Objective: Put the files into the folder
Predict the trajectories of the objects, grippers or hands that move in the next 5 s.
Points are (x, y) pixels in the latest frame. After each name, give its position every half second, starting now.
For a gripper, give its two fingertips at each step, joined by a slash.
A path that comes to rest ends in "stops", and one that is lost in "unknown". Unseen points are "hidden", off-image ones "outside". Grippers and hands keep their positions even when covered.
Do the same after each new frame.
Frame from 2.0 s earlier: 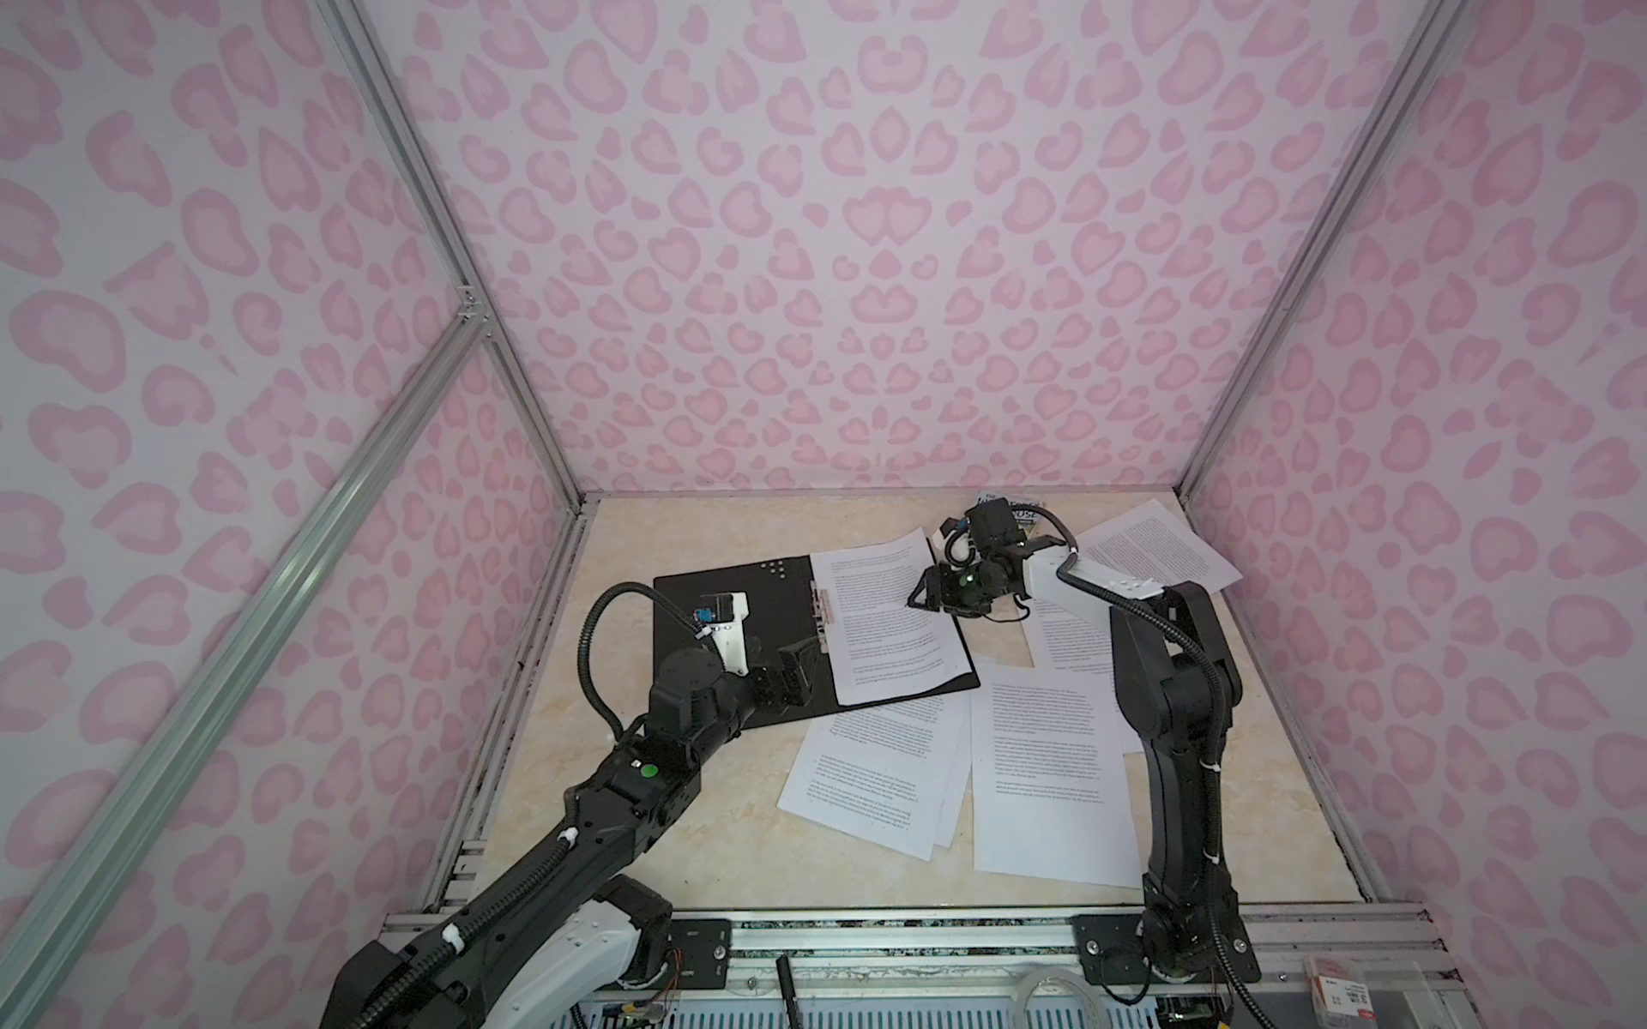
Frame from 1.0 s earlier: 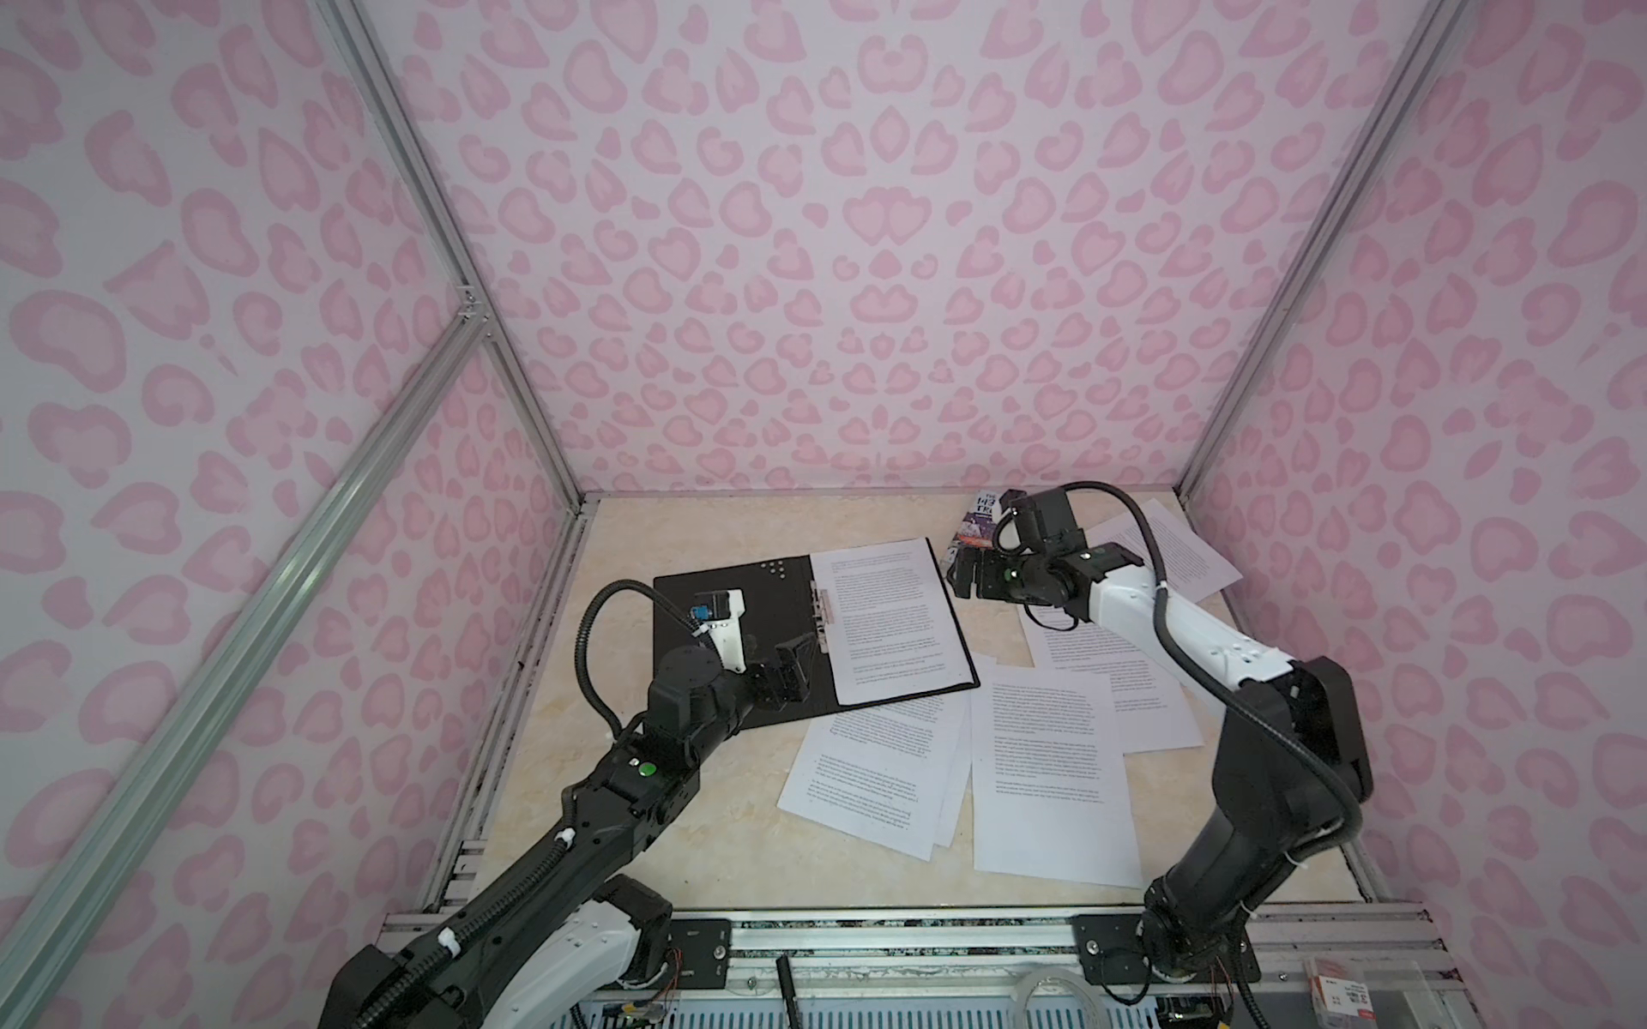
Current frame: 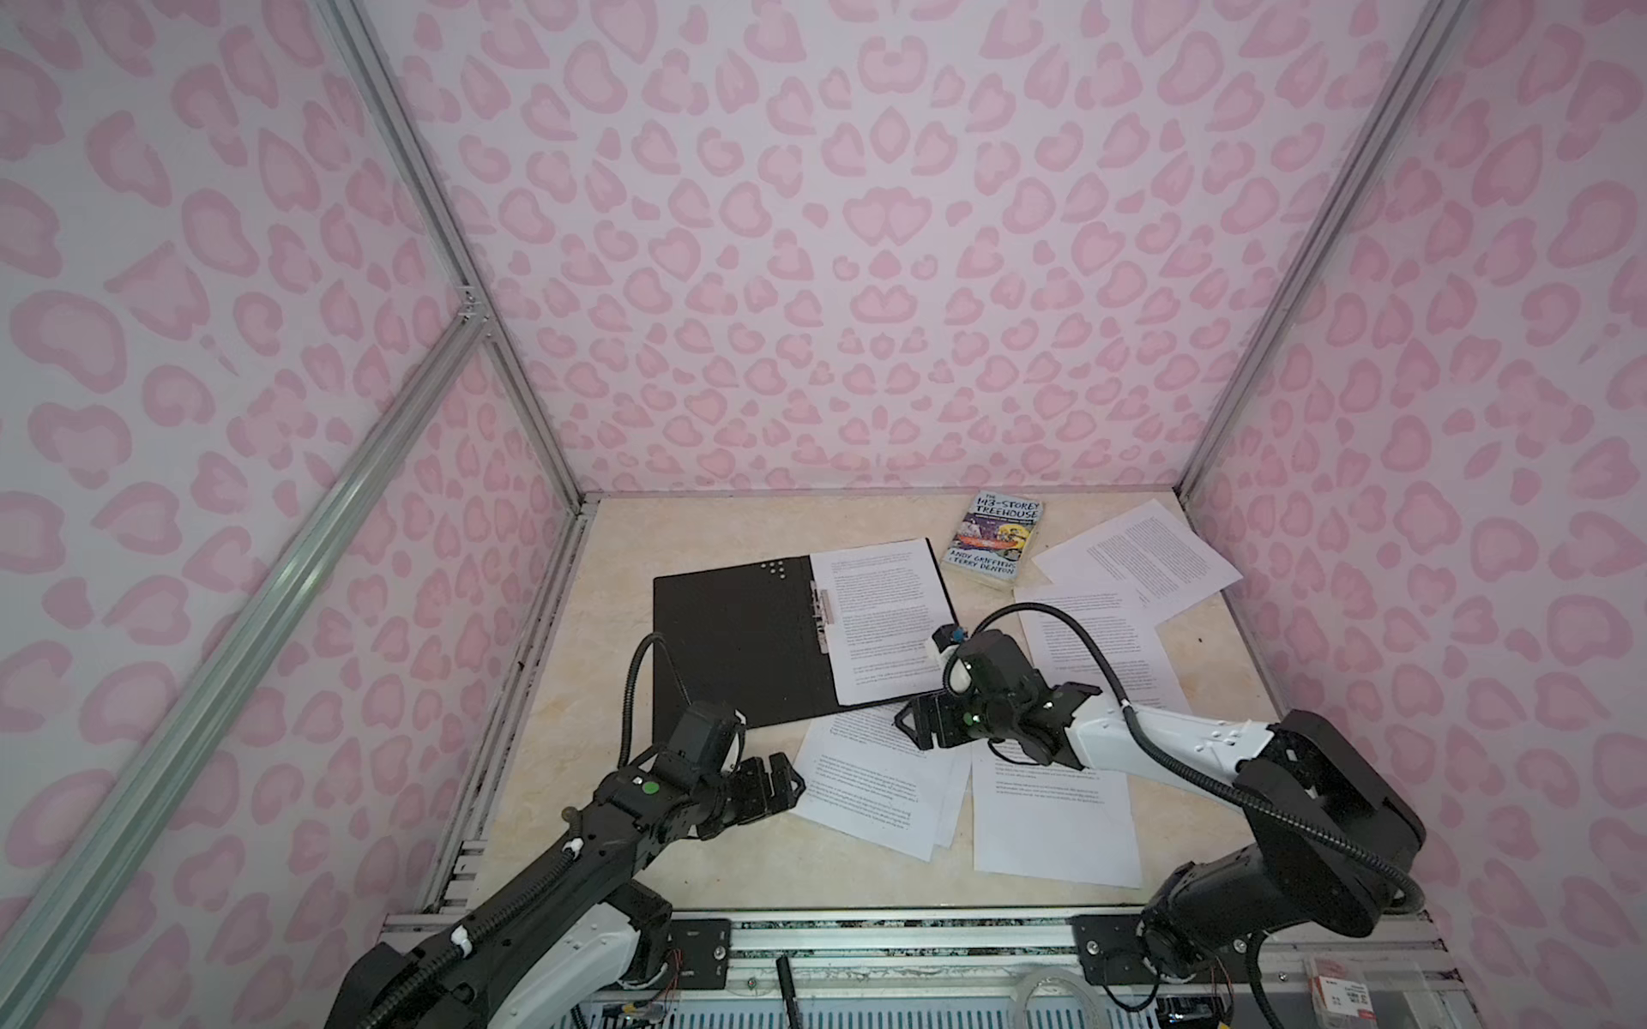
printed white paper sheet: (870, 767) (870, 767) (870, 767) (870, 767) (870, 767) (870, 767) (871, 767) (872, 762) (860, 745) (854, 700) (871, 630)
robot's left gripper: (746, 806)/(803, 784) (773, 803)/(824, 780) (781, 808)/(826, 777) (785, 798)/(827, 767) (795, 788)/(831, 761) (805, 782)/(826, 765) (811, 775)/(812, 774) (816, 761)/(817, 761) (811, 731)/(812, 730) (808, 661)/(810, 660) (873, 567)/(874, 566)
robot's right gripper: (898, 720)/(942, 709) (872, 735)/(913, 723) (861, 739)/(900, 726) (859, 741)/(898, 728) (858, 740)/(898, 727) (859, 742)/(898, 729) (861, 739)/(901, 724) (882, 719)/(927, 704) (930, 696)/(978, 690) (950, 686)/(999, 684) (948, 684)/(1005, 682)

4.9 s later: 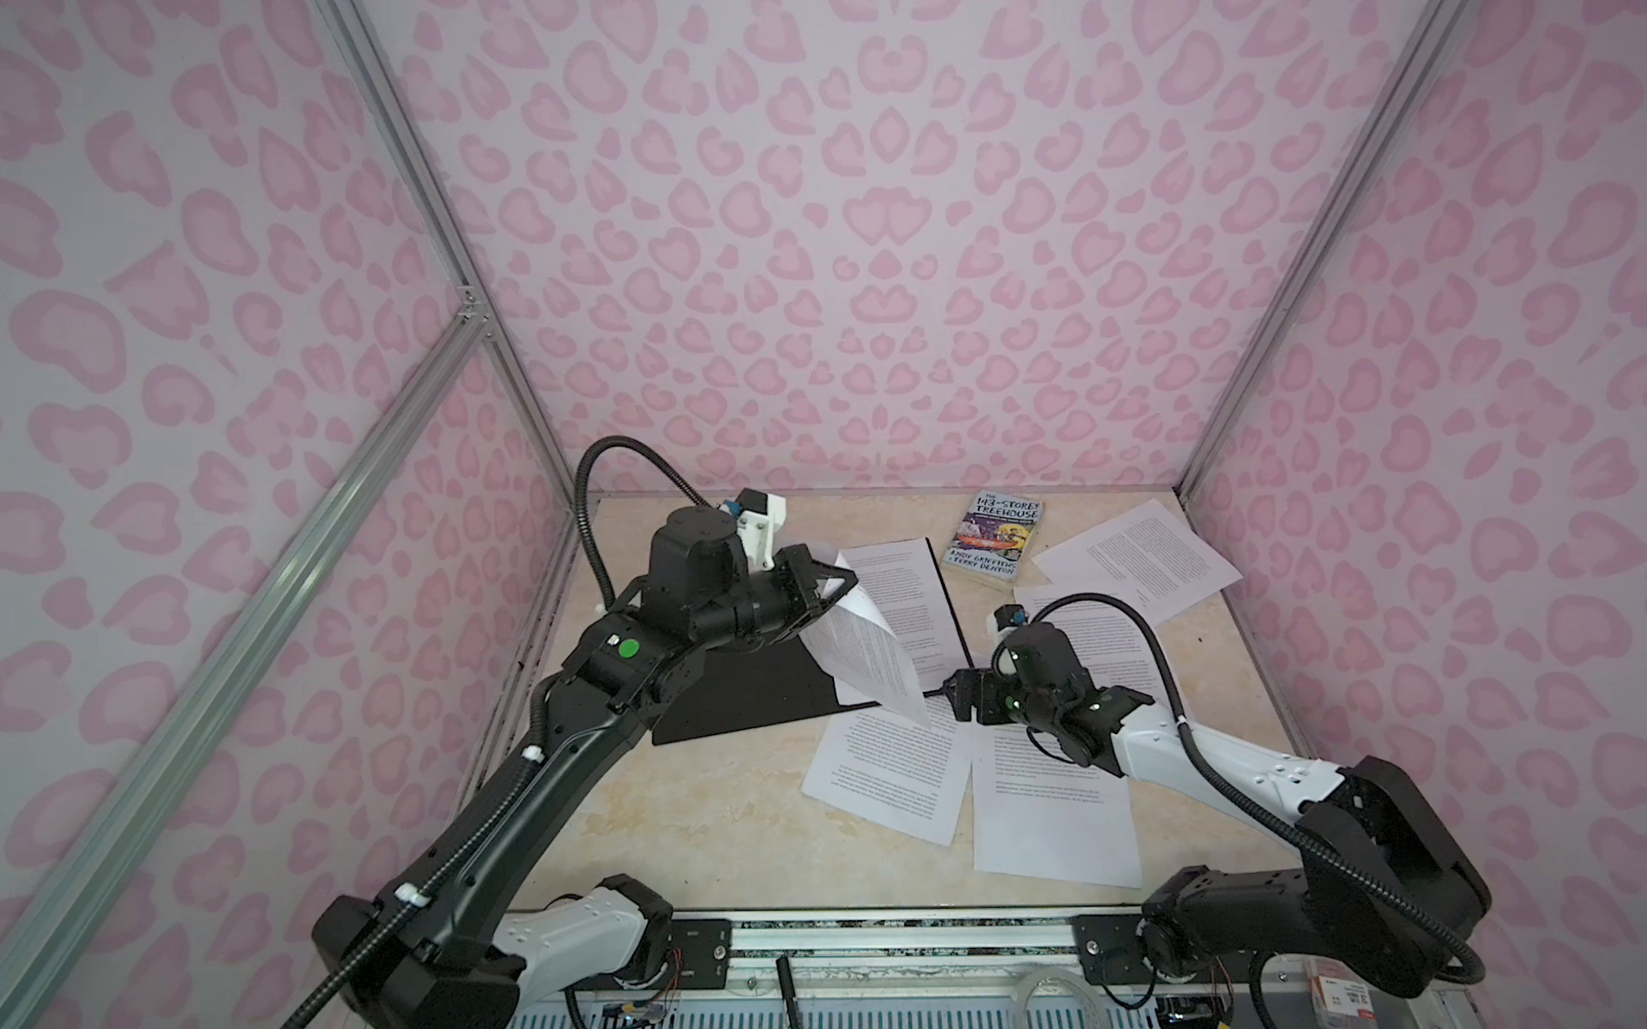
printed white paper sheet: (862, 643) (901, 583) (824, 614) (799, 636) (795, 643) (800, 643) (800, 643) (803, 643) (803, 643) (801, 641) (813, 626)
robot's left gripper: (853, 581)/(854, 579) (884, 548)/(885, 547) (759, 665)/(760, 663) (740, 700)/(741, 699) (743, 706)/(745, 705) (747, 704)/(748, 703) (749, 706)/(750, 705) (750, 705)/(751, 704) (750, 705)/(751, 704) (752, 705)/(753, 704) (746, 690)/(773, 665)
robot's right gripper: (946, 685)/(1000, 683) (950, 682)/(1007, 679) (951, 683)/(1007, 680) (897, 651)/(948, 643) (843, 659)/(886, 656) (834, 661)/(865, 662) (833, 664)/(849, 666) (830, 671)/(848, 675) (832, 677)/(847, 681) (840, 676)/(841, 676) (842, 650)/(843, 651)

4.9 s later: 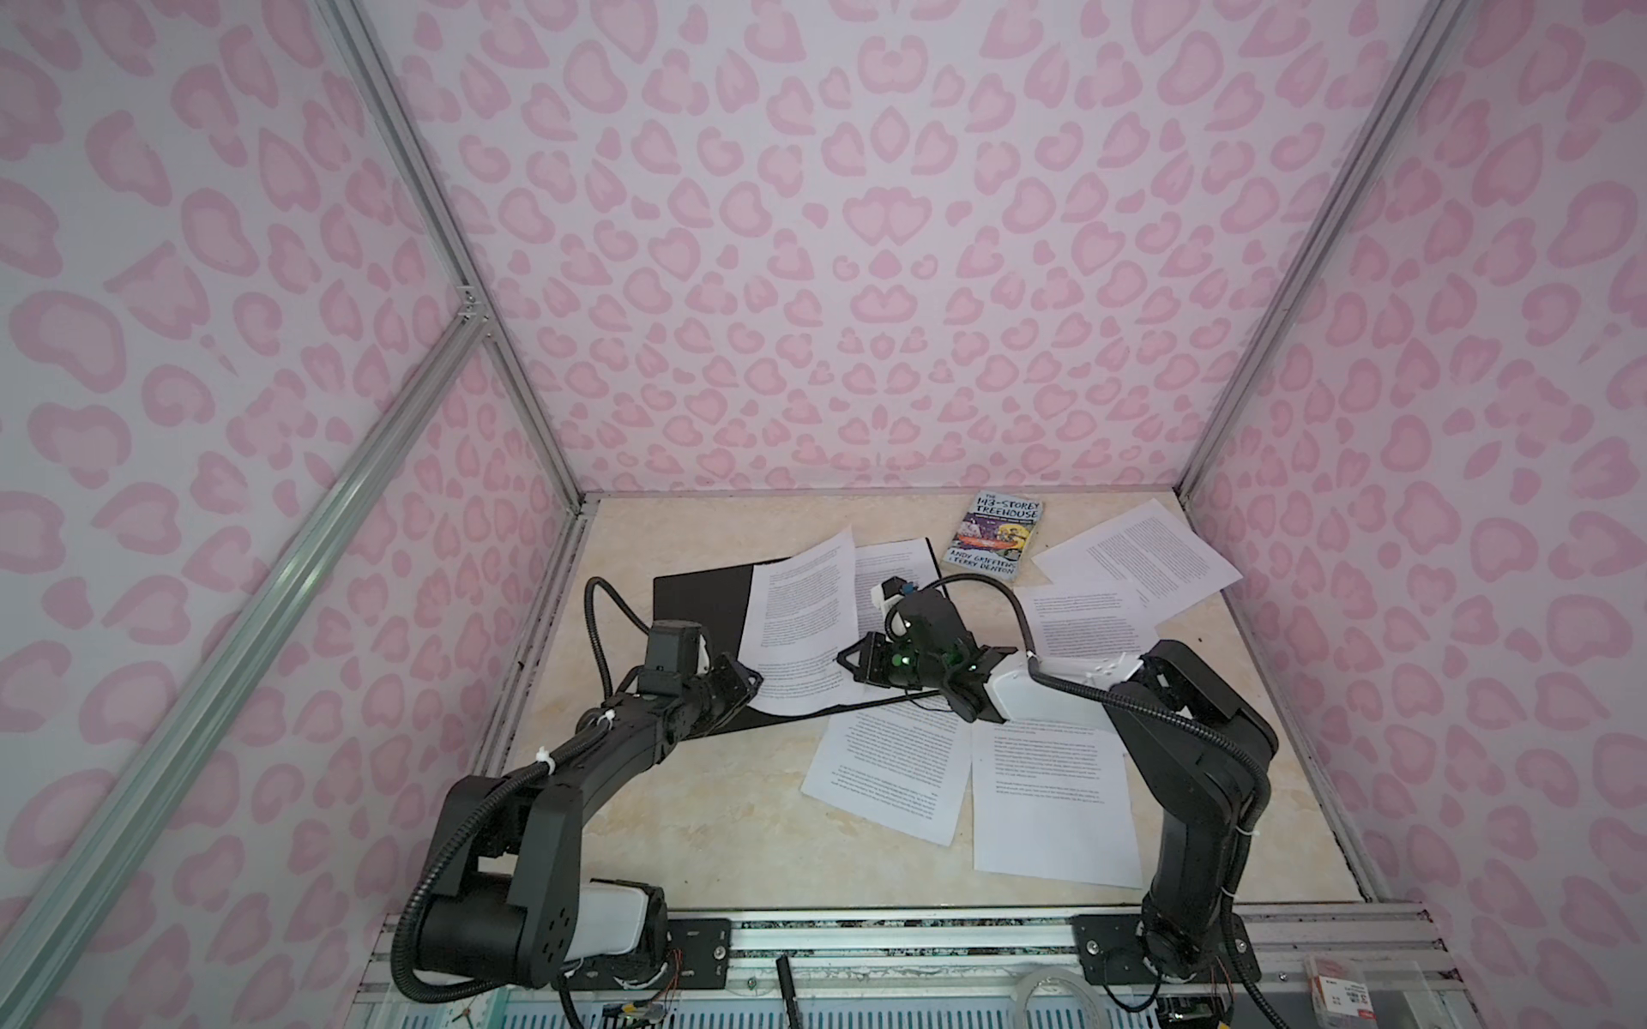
printed white paper sheet: (803, 628) (854, 617) (895, 620) (894, 618) (891, 619) (886, 620) (887, 624) (894, 630) stops
robot's left gripper: (748, 691)/(761, 678) (764, 657)/(808, 648) (785, 652)/(827, 656) (789, 654)/(831, 658) (789, 652)/(832, 656) (789, 652)/(831, 656) (788, 650)/(830, 654) (787, 650)/(830, 653) (786, 650)/(830, 652) (786, 677)/(832, 673) (767, 784)/(817, 765)
robot's right gripper: (839, 657)/(840, 657) (896, 638)/(897, 638) (941, 635)/(943, 636) (941, 632)/(943, 632) (930, 631)/(931, 631) (924, 634)/(925, 634) (914, 632)/(934, 632) (921, 625)/(956, 627) (939, 627)/(981, 630) (938, 694)/(982, 692) (912, 737)/(952, 729)

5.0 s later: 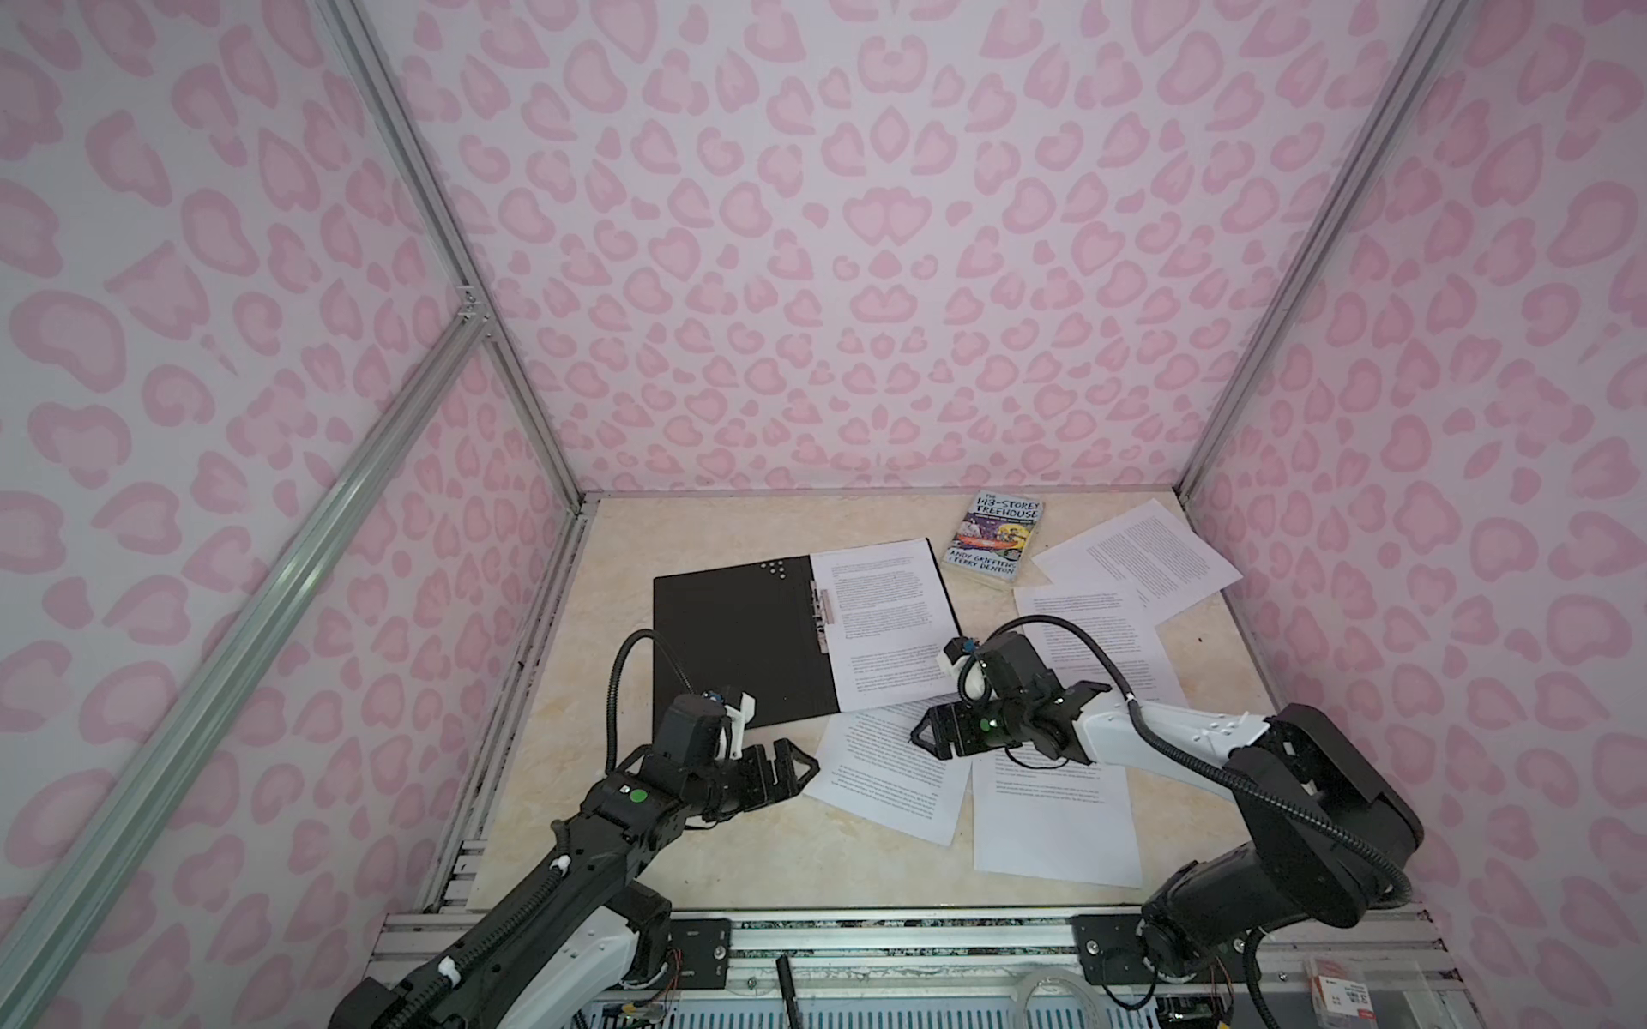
printed white paper sheet: (895, 756) (895, 756) (895, 756) (895, 756) (893, 756) (893, 756) (893, 756) (893, 756) (888, 751) (870, 742) (861, 693)
robot's left gripper: (767, 784)/(817, 765) (782, 817)/(832, 793) (794, 811)/(836, 773) (807, 801)/(844, 761) (808, 794)/(843, 755) (815, 786)/(849, 748) (824, 773)/(841, 755) (828, 762)/(829, 760) (821, 755)/(822, 755) (817, 728)/(818, 727) (833, 665)/(834, 665)
robot's right gripper: (912, 737)/(952, 729) (905, 739)/(943, 729) (899, 742)/(936, 732) (893, 741)/(930, 730) (889, 742)/(926, 731) (888, 743)/(925, 732) (888, 744)/(924, 732) (888, 744)/(925, 732) (901, 737)/(941, 724) (945, 706)/(990, 700) (972, 691)/(1023, 691)

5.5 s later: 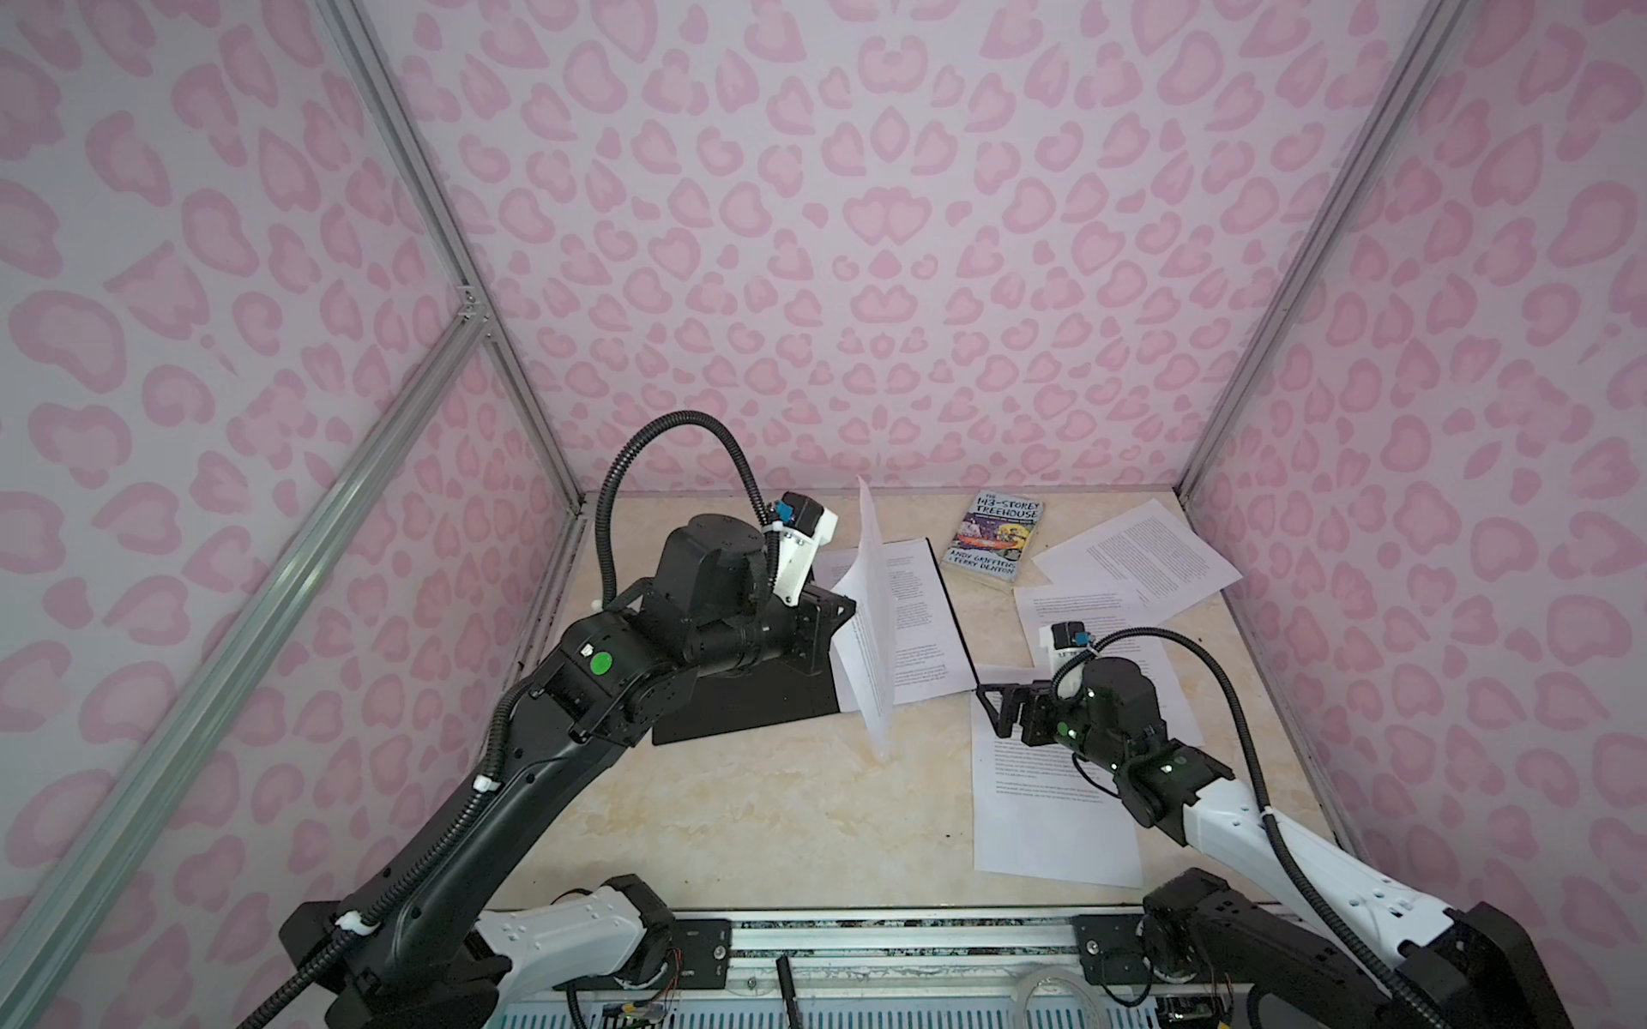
printed white paper sheet: (865, 617) (879, 608) (894, 599) (908, 589) (916, 593) (921, 597) (918, 595) (916, 594) (926, 562) (932, 571) (922, 597)
robot's left gripper: (854, 605)/(857, 606) (812, 602)/(814, 604) (795, 622)/(797, 624) (794, 620)/(796, 622) (795, 624)/(797, 626) (796, 626)/(798, 628) (797, 623)/(798, 625) (795, 623)/(800, 628) (742, 581)/(813, 630) (748, 582)/(818, 630) (764, 587)/(830, 637)
robot's right gripper: (979, 689)/(1030, 686) (945, 649)/(1000, 617) (854, 660)/(891, 588) (869, 633)/(902, 566) (879, 621)/(909, 555) (876, 623)/(888, 581) (872, 623)/(877, 606) (874, 620)/(875, 619) (930, 554)/(931, 553) (953, 550)/(955, 550) (940, 576)/(942, 576)

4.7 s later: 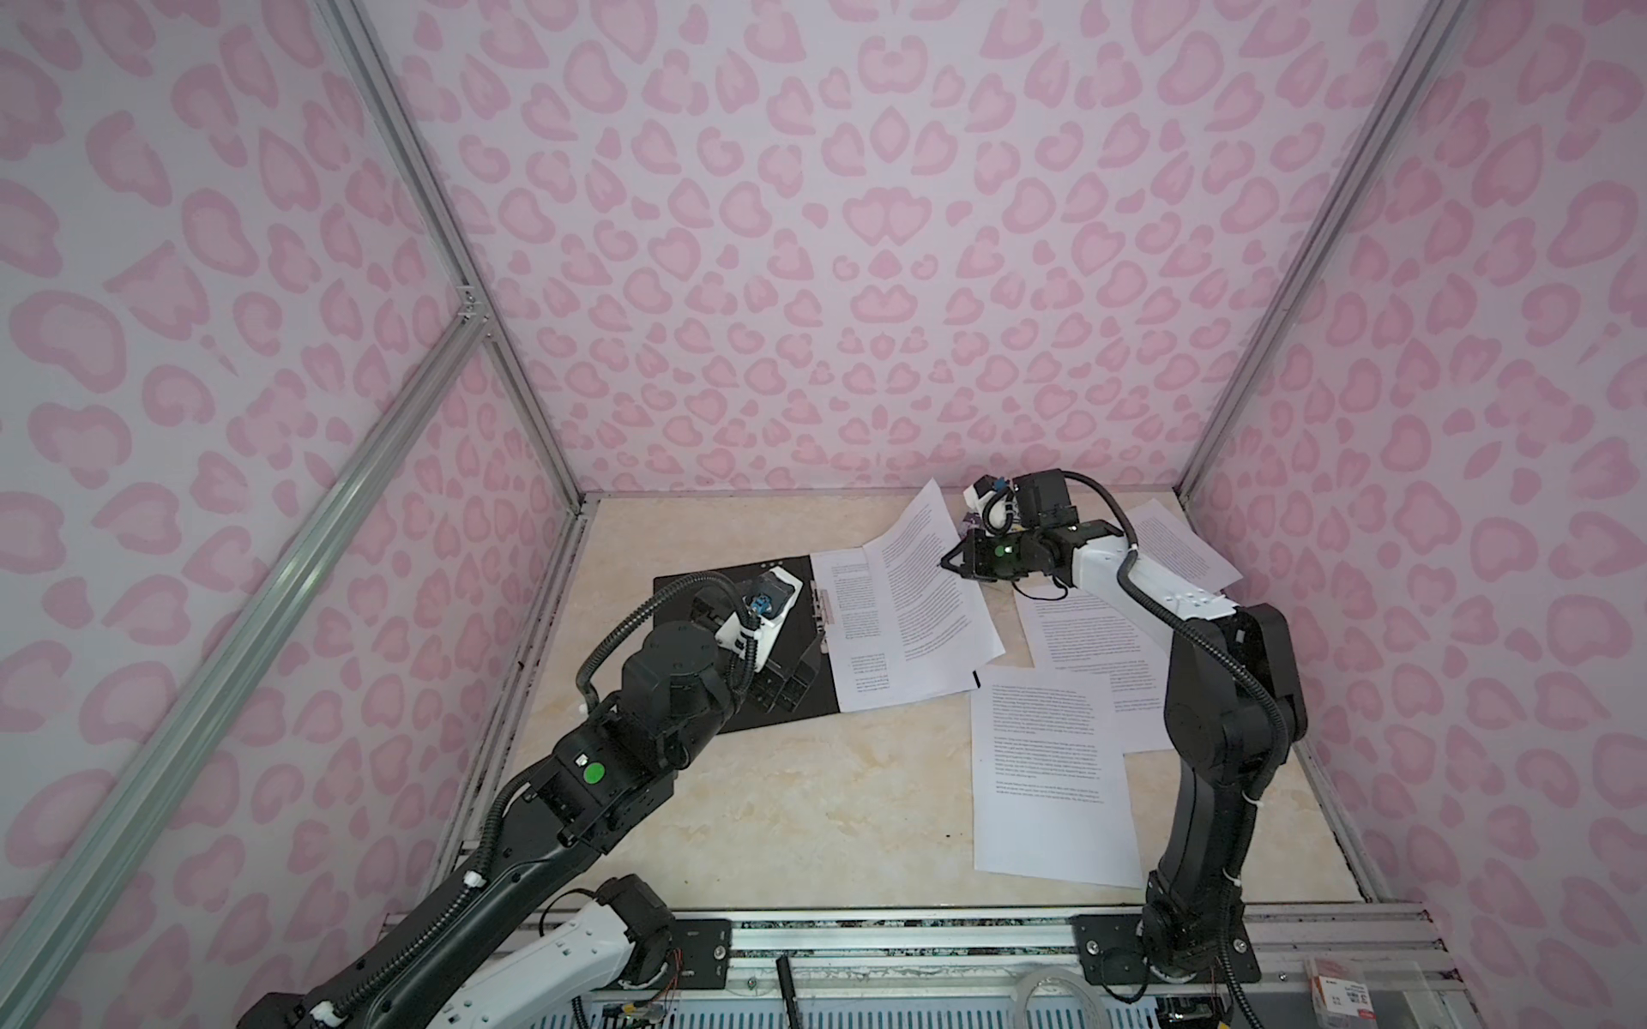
printed white paper sheet: (932, 589) (916, 602) (903, 610) (897, 614) stops
robot's left gripper: (752, 583)/(820, 631) (781, 596)/(842, 651) (800, 613)/(855, 672) (805, 620)/(858, 679) (806, 620)/(858, 680) (807, 620)/(858, 680) (805, 619)/(858, 679) (781, 608)/(843, 655) (820, 606)/(883, 637) (914, 750)/(975, 768) (953, 808)/(1011, 818)
robot's right gripper: (943, 561)/(944, 561) (939, 577)/(940, 577) (926, 581)/(927, 581) (917, 584)/(919, 584) (910, 588)/(912, 588) (908, 587)/(911, 589) (924, 573)/(947, 581) (1003, 576)/(1040, 588) (1073, 669)/(1123, 700) (1085, 689)/(1128, 722) (1087, 698)/(1130, 733)

